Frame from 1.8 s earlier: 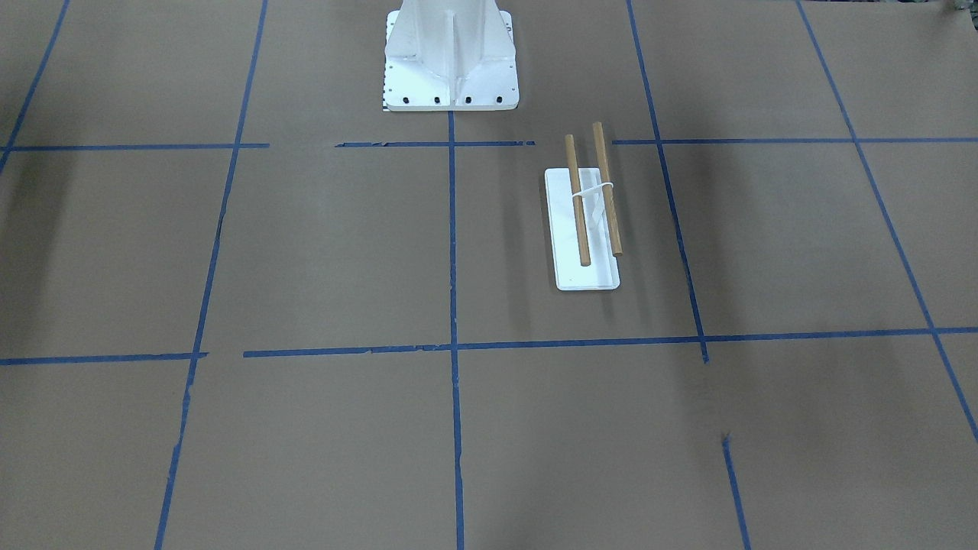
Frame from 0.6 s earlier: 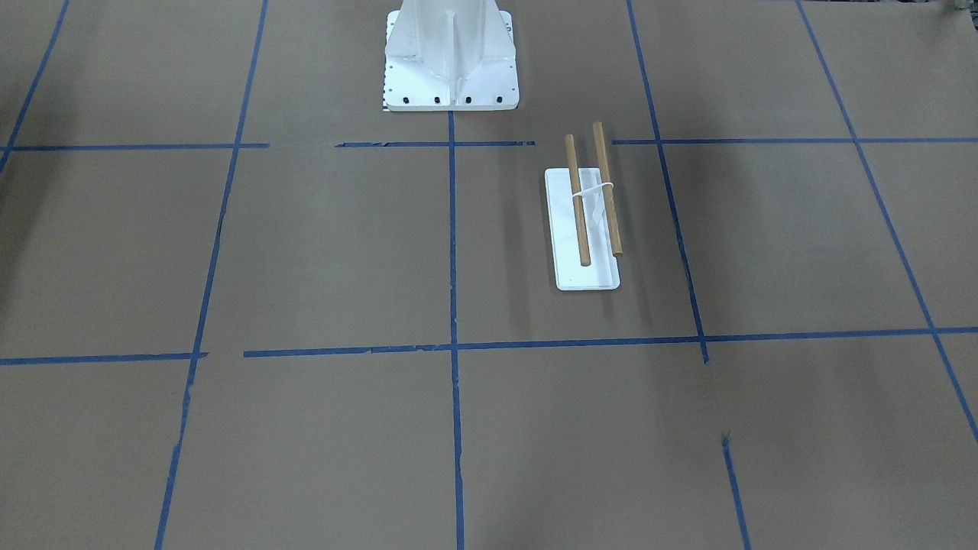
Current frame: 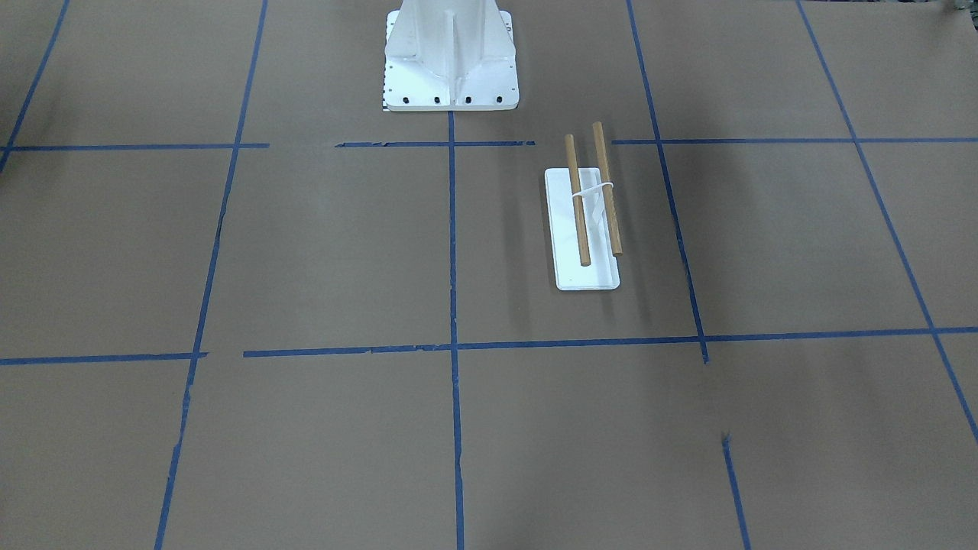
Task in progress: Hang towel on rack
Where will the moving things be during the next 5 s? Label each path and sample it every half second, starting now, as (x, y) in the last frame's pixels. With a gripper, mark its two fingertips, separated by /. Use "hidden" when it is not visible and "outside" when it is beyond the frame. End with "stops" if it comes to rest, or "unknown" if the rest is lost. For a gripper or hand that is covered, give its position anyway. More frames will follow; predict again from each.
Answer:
purple towel: hidden hidden hidden hidden hidden hidden hidden (185, 361) (261, 327) (395, 267) (448, 240)
robot's left gripper: outside outside outside outside outside outside outside outside/(955, 249) (841, 288)/(794, 273) (673, 272)/(638, 255) (552, 250)/(520, 238)
robot's right gripper: outside outside outside outside outside outside outside (65, 345)/(60, 348) (284, 290)/(280, 293) (418, 223)/(414, 226) (446, 197)/(443, 200)

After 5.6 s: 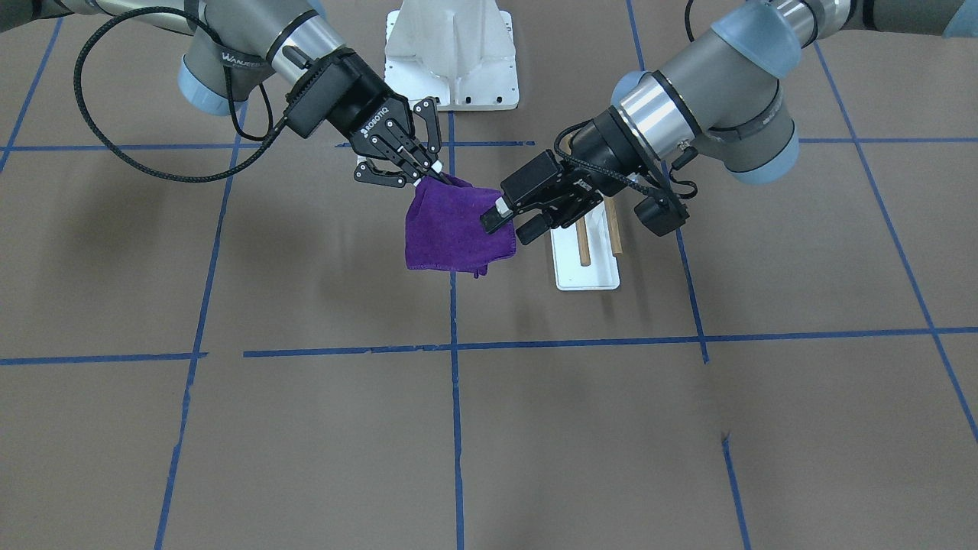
purple towel: (457, 228) (457, 228) (457, 228) (463, 232) (476, 242) (488, 251) (507, 263) (516, 257) (510, 223) (528, 201) (571, 192)
robot's left gripper: (516, 240)/(483, 228) (504, 233)/(471, 222) (496, 232)/(469, 222) (479, 226)/(476, 225) (474, 215)/(473, 215) (473, 209)/(472, 208) (484, 207)/(483, 206) (510, 229)/(509, 229) (507, 201)/(506, 200) (538, 148)/(537, 148) (602, 146)/(601, 146)
robot's right gripper: (450, 190)/(447, 193) (451, 189)/(448, 192) (450, 189)/(447, 192) (449, 189)/(446, 192) (448, 184)/(442, 190) (431, 155)/(391, 194) (327, 152)/(280, 189) (225, 203)/(167, 225) (108, 212)/(39, 230) (30, 197)/outside (26, 195)/outside

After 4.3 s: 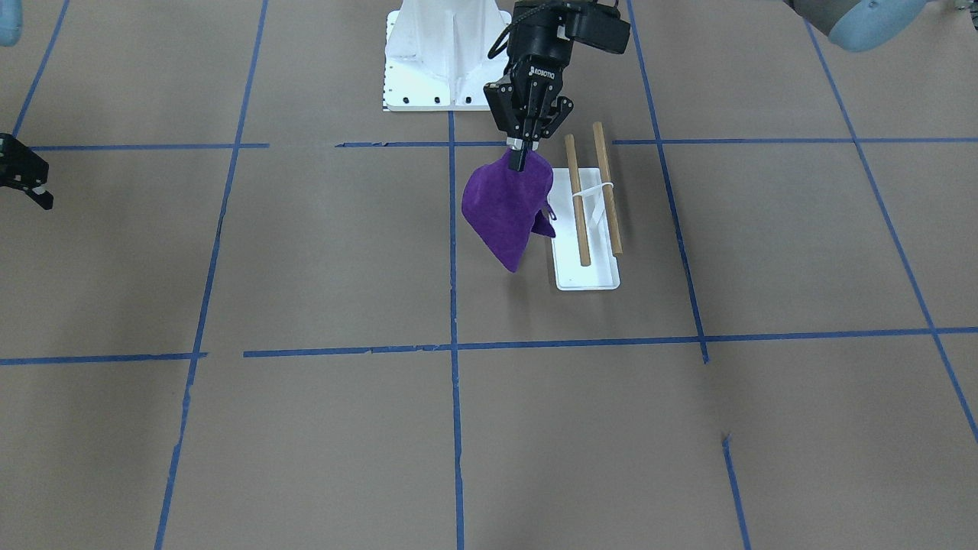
purple towel: (507, 205) (551, 196) (592, 188) (599, 189) (605, 190) (603, 193) (595, 195) stops
robot's left gripper: (516, 171)/(515, 171) (569, 137)/(568, 137) (641, 158)/(640, 158) (673, 167)/(672, 168) (680, 169)/(669, 174) (718, 149)/(661, 172) (744, 158)/(677, 174) (813, 208)/(737, 212) (955, 247)/(876, 241) outside outside
robot's right gripper: (52, 205)/outside (27, 195)/outside (27, 196)/outside (26, 197)/outside (26, 197)/outside (20, 199)/outside outside outside outside outside outside

